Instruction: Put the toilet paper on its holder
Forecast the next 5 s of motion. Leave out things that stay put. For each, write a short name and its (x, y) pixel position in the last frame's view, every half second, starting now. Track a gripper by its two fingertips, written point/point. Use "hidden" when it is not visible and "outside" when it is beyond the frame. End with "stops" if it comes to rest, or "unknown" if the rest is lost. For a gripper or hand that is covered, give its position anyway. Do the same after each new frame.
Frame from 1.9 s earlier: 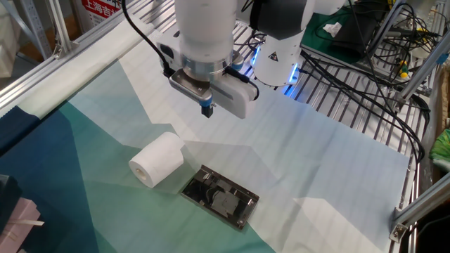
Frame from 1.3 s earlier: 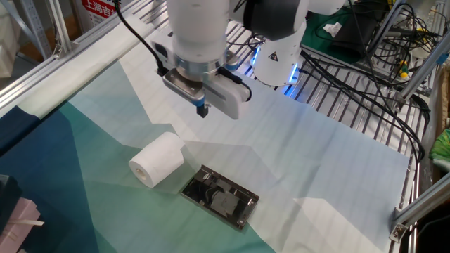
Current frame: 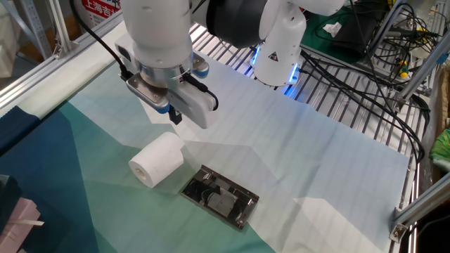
gripper: (176, 121)/(176, 121) (176, 121)/(176, 121) (176, 121)/(176, 121) (174, 121)/(174, 121) (163, 131)/(163, 131) (155, 143)/(155, 143) (155, 144)/(155, 144) (155, 144)/(155, 144) (150, 140)/(159, 149) (143, 136)/(167, 156) (147, 140)/(170, 159)

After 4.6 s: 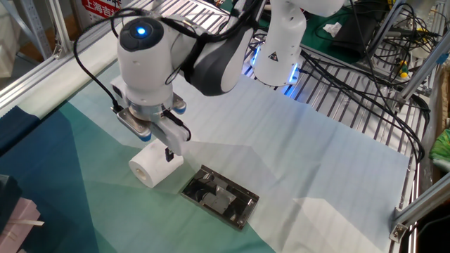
gripper: (144, 137)/(168, 157) (148, 140)/(170, 159) (148, 143)/(170, 161) (148, 144)/(171, 162) (148, 147)/(170, 165) (148, 148)/(169, 166) (148, 147)/(169, 166) (148, 147)/(169, 166) (150, 149)/(167, 164) (152, 146)/(165, 161) (155, 141)/(163, 158)

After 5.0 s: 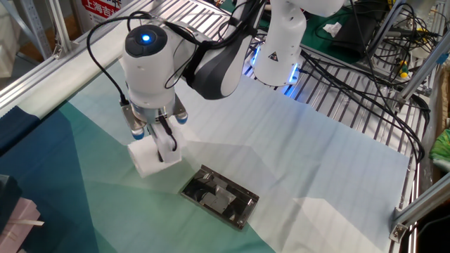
white toilet paper roll: (155, 153) (155, 152) (155, 150) (155, 150) (156, 151) (161, 151) (167, 151) (177, 154) (182, 156) (183, 159) (183, 161)
gripper: (155, 141)/(164, 158) (157, 140)/(162, 158) (159, 140)/(160, 159) (162, 140)/(158, 159) (165, 142)/(156, 159) (169, 143)/(157, 158) (181, 144)/(168, 158) (187, 145)/(175, 159) (191, 148)/(179, 161) (193, 152)/(181, 165) (193, 153)/(181, 166)

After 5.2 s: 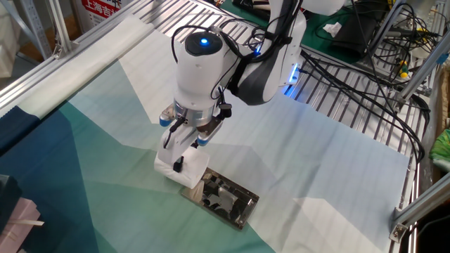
white toilet paper roll: (182, 162) (182, 163) (182, 163) (182, 163) (183, 165) (184, 167) (186, 170) (190, 174) (195, 177) (201, 179) (210, 182)
gripper: (191, 156)/(180, 169) (191, 156)/(180, 170) (191, 156)/(180, 170) (191, 156)/(180, 170) (192, 156)/(181, 170) (193, 159)/(181, 173) (195, 161)/(182, 175) (199, 164)/(186, 178) (204, 167)/(191, 181) (209, 169)/(197, 183) (219, 171)/(208, 186)

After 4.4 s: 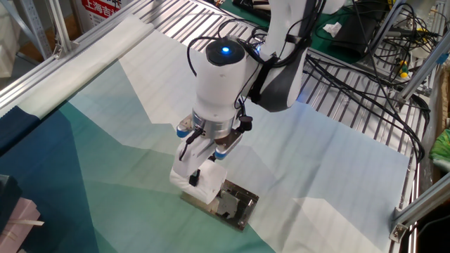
white toilet paper roll: (199, 179) (208, 181) (218, 184) (220, 184) (223, 185) (225, 185) (228, 185) (230, 186) (233, 184) stops
shiny metal toilet paper holder: (219, 198) (220, 197) (220, 196) (221, 195) (222, 194) (223, 194) (223, 193) (224, 192) (226, 191) stops
gripper: (208, 169)/(195, 183) (218, 171)/(206, 185) (226, 175)/(215, 189) (229, 174)/(219, 189) (230, 174)/(219, 188) (239, 177)/(229, 192) (239, 177)/(229, 192) (239, 177)/(229, 192) (240, 171)/(230, 195) (241, 168)/(233, 192) (242, 166)/(235, 191)

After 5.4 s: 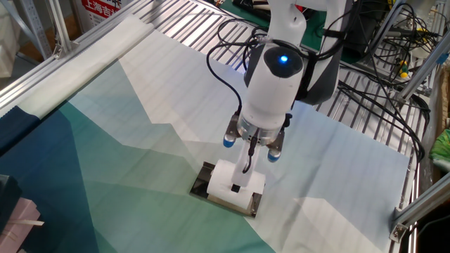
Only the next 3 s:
gripper: (243, 165)/(236, 190) (244, 162)/(237, 188) (245, 158)/(240, 184) (246, 149)/(246, 175) (243, 145)/(246, 172) (233, 140)/(242, 167) (220, 135)/(235, 162)

